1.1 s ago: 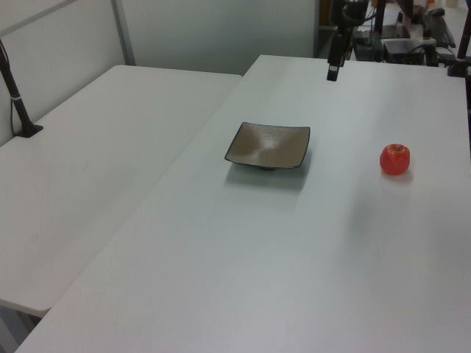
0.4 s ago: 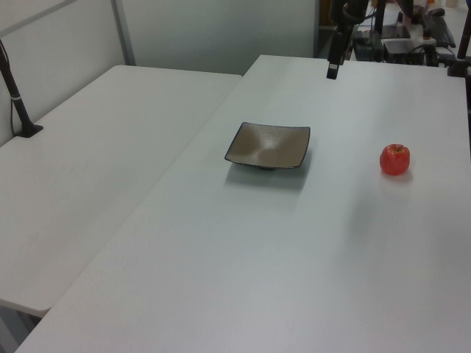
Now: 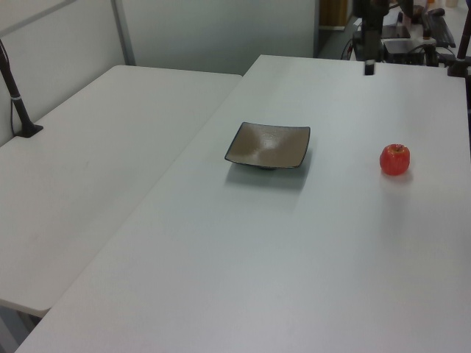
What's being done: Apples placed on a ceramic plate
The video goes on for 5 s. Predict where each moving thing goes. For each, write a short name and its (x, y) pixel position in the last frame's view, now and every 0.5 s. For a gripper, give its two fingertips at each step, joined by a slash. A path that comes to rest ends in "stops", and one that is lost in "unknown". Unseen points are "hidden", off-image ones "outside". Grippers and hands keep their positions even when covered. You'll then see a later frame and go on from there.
red apple: (394, 160) (394, 160) (394, 160) (394, 160) (394, 160) (394, 161) (387, 140) (375, 76) (345, 72) (295, 99) (269, 133)
gripper: (366, 62)/(367, 75) (384, 63)/(400, 72) (392, 97)/(409, 106) (393, 134)/(411, 147) (390, 154)/(410, 170) (390, 159)/(406, 174) (385, 141)/(398, 155) (376, 79)/(388, 89) (353, 73)/(360, 82) (289, 110)/(287, 122) (274, 136)/(272, 148)

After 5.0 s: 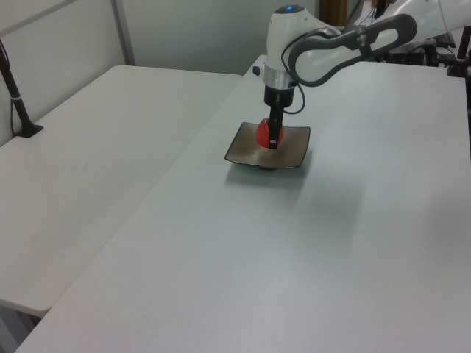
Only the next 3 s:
red apple: (269, 133) (268, 140) stops
gripper: (274, 135)/(272, 148) (274, 142)/(272, 155) (275, 138)/(274, 156) (272, 119)/(268, 138) (292, 65)/(288, 82) (360, 23)/(353, 36) (372, 45)/(364, 57)

